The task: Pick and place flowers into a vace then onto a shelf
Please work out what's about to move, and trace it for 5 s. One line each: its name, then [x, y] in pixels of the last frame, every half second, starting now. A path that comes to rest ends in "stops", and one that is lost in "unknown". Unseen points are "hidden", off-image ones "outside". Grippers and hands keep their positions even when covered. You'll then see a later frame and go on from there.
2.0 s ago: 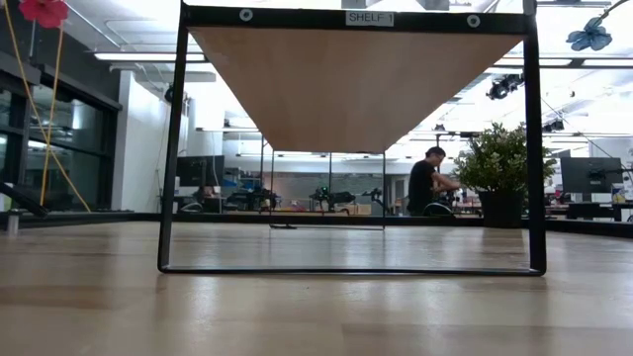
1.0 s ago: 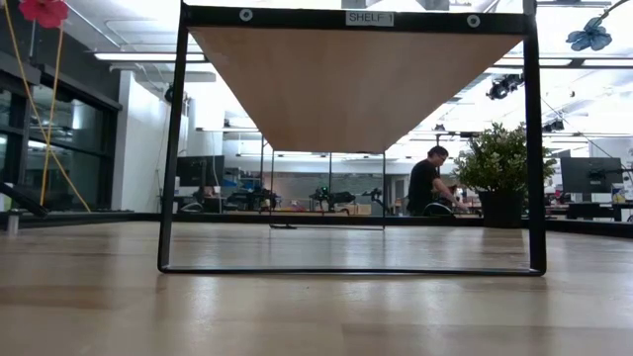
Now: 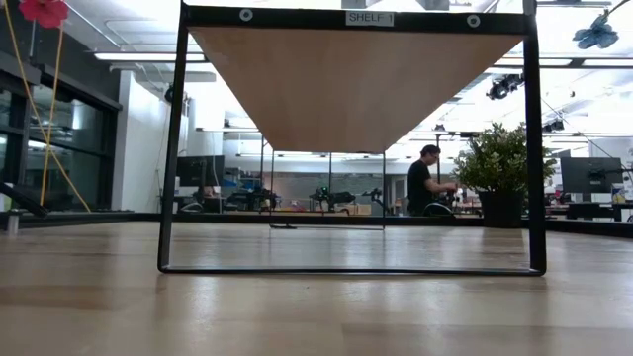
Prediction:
blue artificial flower: [597, 32] [602, 23] [603, 24] [604, 24] stops

